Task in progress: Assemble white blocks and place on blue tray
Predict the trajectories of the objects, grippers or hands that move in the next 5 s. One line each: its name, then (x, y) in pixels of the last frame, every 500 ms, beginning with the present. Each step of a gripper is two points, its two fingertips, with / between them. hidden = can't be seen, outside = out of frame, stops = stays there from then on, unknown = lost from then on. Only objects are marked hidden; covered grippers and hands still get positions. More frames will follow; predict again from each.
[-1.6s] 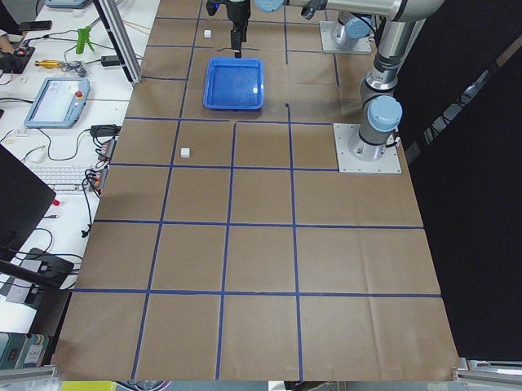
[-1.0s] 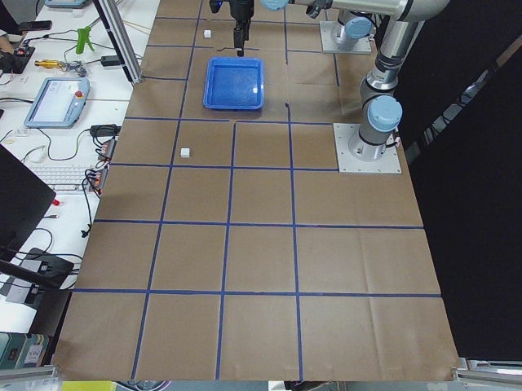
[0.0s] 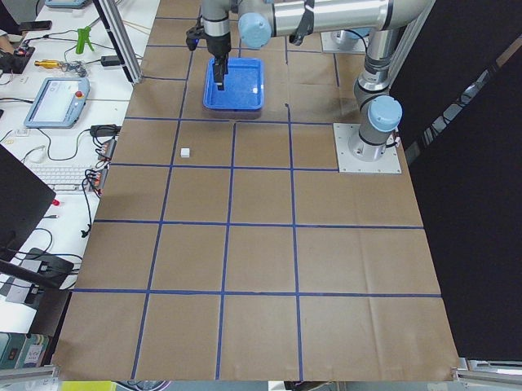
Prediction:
white block: (185, 152) (185, 152) (185, 152) (185, 152) (185, 152) (185, 152) (188, 139) (205, 119) (224, 98) (237, 85) (237, 87)
robot's left gripper: (221, 91)/(225, 77) (194, 131)/(199, 114) (186, 151)/(191, 135) (185, 156)/(191, 140) (185, 157)/(190, 144) (185, 158)/(187, 150) (187, 149)/(189, 143) (203, 106)/(207, 101) (231, 85)/(237, 82) (237, 88)/(244, 87) (236, 89)/(243, 89)
robot's right gripper: outside outside outside outside outside outside (221, 12)/(204, 11) (219, 25)/(203, 24) (220, 31)/(204, 31) (219, 32)/(205, 32) (216, 34)/(206, 33)

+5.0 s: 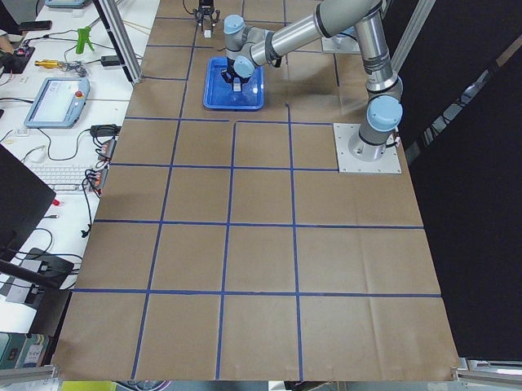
white block: (207, 33) (207, 33) (207, 33) (212, 35) (220, 36) (228, 50) (233, 71) (233, 76) (234, 79) stops
robot's left gripper: (236, 89)/(242, 89) (231, 85)/(247, 84) (234, 68)/(253, 63) (235, 59)/(251, 49) (239, 61)/(247, 47) (243, 62)/(246, 46) stops
robot's right gripper: (216, 34)/(206, 33) (215, 34)/(207, 34) (214, 34)/(207, 33) (212, 23)/(206, 23) (226, 30)/(219, 29) (236, 54)/(229, 53) (239, 71)/(232, 70) (239, 78)/(232, 77) (241, 80)/(234, 79) (243, 81)/(236, 80) (244, 83)/(237, 82)

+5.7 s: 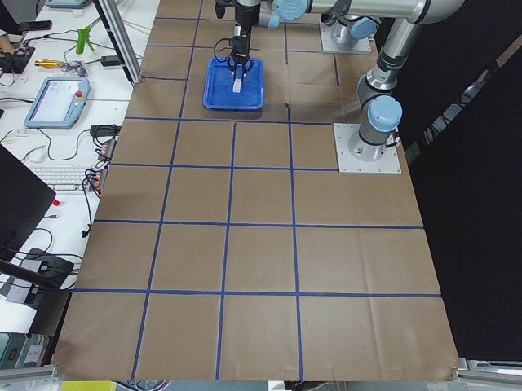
robot's right gripper: (244, 83)/(237, 82) (244, 83)/(237, 82) (244, 83)/(237, 82) (244, 83)/(237, 82) (244, 83)/(237, 82) (244, 84)/(237, 83) (244, 84)/(237, 83) (245, 84)/(235, 82) (247, 81)/(232, 79) (244, 72)/(228, 69) (244, 61)/(231, 56)

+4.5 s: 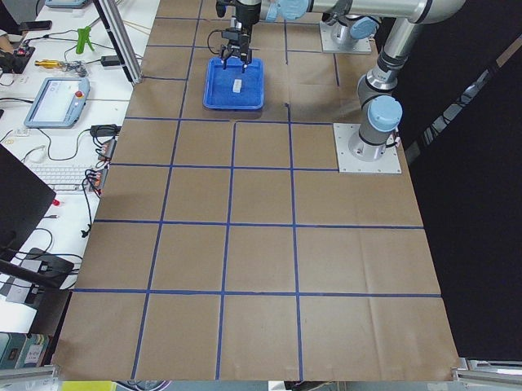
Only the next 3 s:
robot's right gripper: (244, 72)/(228, 69) (244, 62)/(231, 56) (246, 51)/(238, 44) (251, 31)/(247, 24) (252, 9)/outside outside outside

